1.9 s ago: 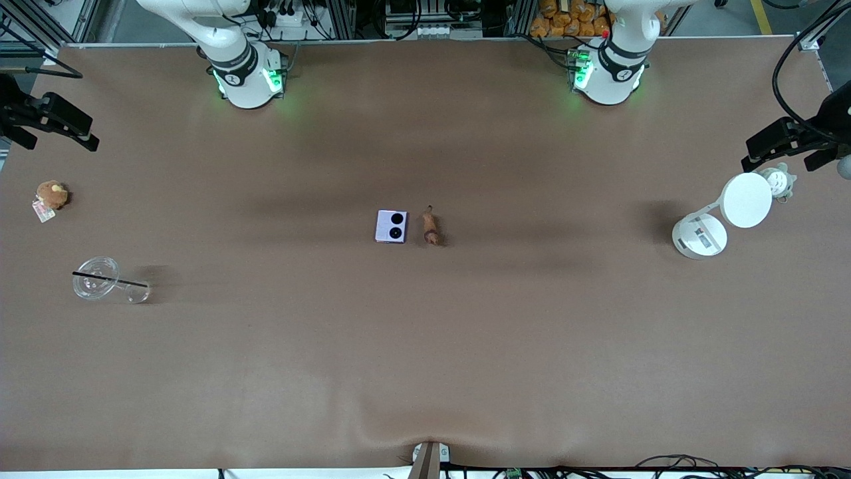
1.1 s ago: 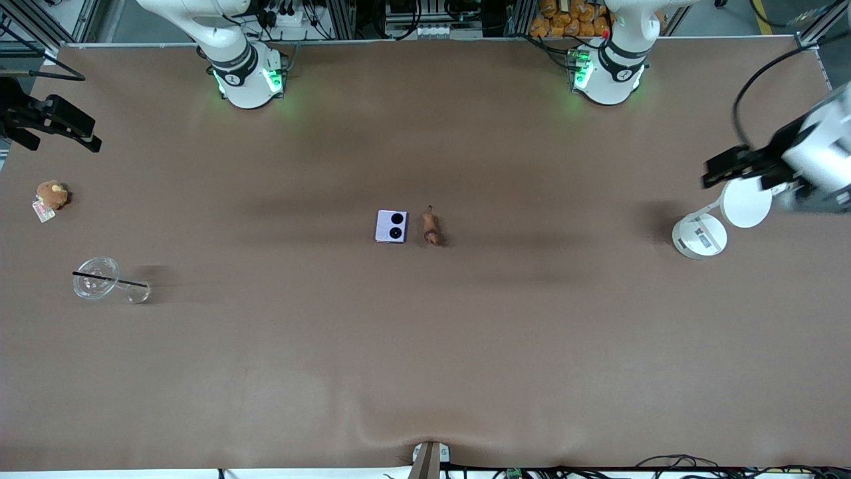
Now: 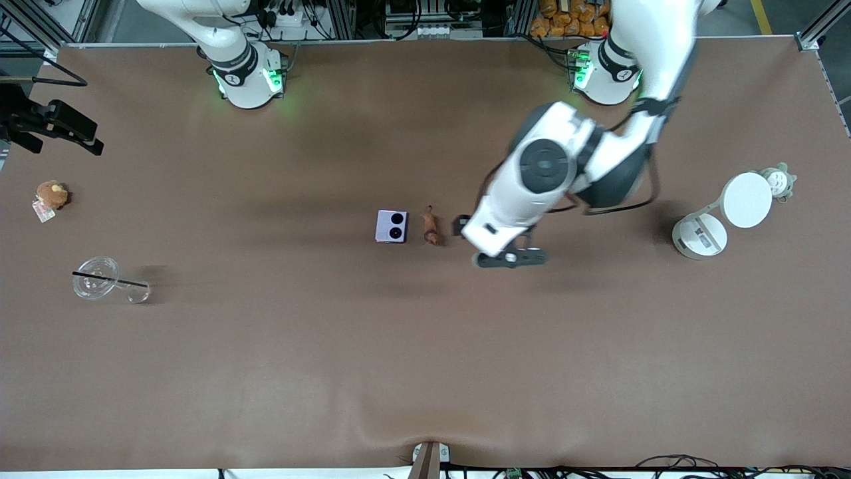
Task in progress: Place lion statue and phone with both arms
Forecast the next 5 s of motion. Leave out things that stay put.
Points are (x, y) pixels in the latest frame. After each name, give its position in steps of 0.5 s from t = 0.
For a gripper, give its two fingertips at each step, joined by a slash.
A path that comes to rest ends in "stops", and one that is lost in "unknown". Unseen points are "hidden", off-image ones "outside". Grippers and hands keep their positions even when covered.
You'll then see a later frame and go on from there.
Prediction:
robot's left gripper: (469, 237)/(510, 235) (425, 230)/(462, 225) (418, 231)/(450, 226) (420, 228)/(442, 225) (426, 232)/(438, 230) (475, 245)/(488, 243) (565, 247)/(579, 246) (606, 249)/(619, 249) (640, 248)/(653, 248) (652, 250)/(666, 250) (644, 255)/(678, 256)
robot's right gripper: (44, 149)/(100, 150) (47, 151)/(103, 152) (59, 156)/(113, 157) (120, 174)/(170, 173) (199, 184)/(245, 188) (267, 194)/(309, 199) (322, 213)/(359, 218) (343, 227)/(378, 229) (368, 221)/(401, 222) (371, 227)/(404, 230) (372, 229)/(404, 232)

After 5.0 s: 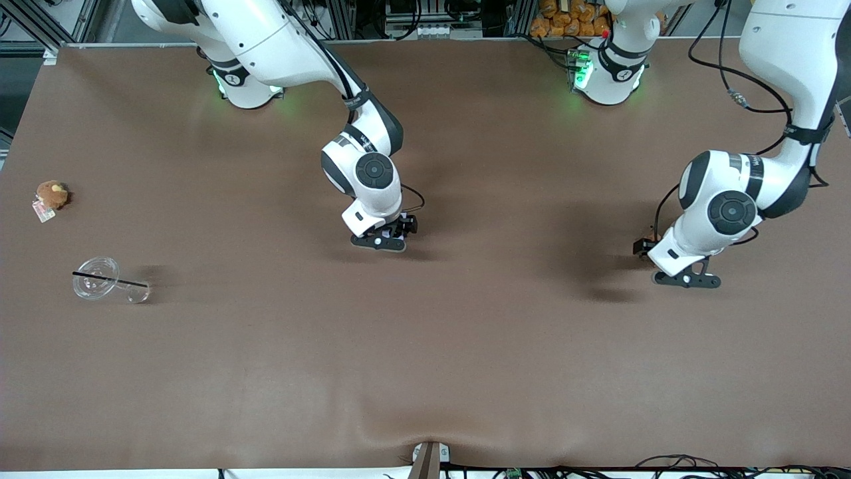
lavender folded phone: hidden hidden hidden hidden (316, 254) (224, 277) (206, 291) (191, 305) (187, 312) (176, 313) (178, 309)
robot's left gripper: (645, 256)/(681, 258) (652, 280)/(697, 282) (685, 282)/(734, 280) (711, 238)/(764, 234) (739, 172)/(800, 166) (754, 134)/(818, 133) (756, 137)/(816, 139) (754, 143)/(813, 145) stops
robot's right gripper: (372, 229)/(405, 232) (373, 230)/(406, 234) (376, 232)/(406, 236) (372, 237)/(400, 243) (298, 255)/(331, 262) (202, 286)/(238, 288) (172, 318)/(207, 315) (173, 317)/(206, 314) (170, 324)/(203, 321) (160, 322)/(192, 320) (162, 317)/(193, 316)

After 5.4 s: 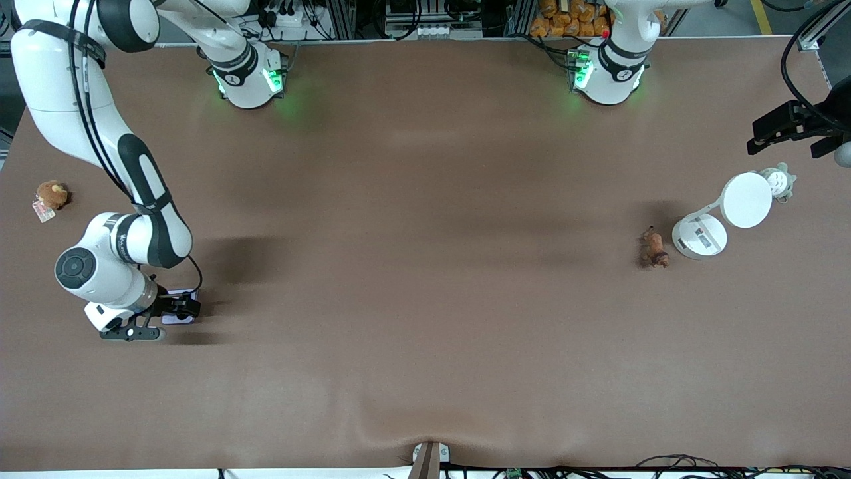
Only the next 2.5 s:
robot's right gripper: (160, 313)/(194, 313) (143, 322)/(180, 322) (105, 284)/(148, 284) (104, 234)/(150, 232) (60, 198)/(112, 197) (40, 169)/(92, 172)

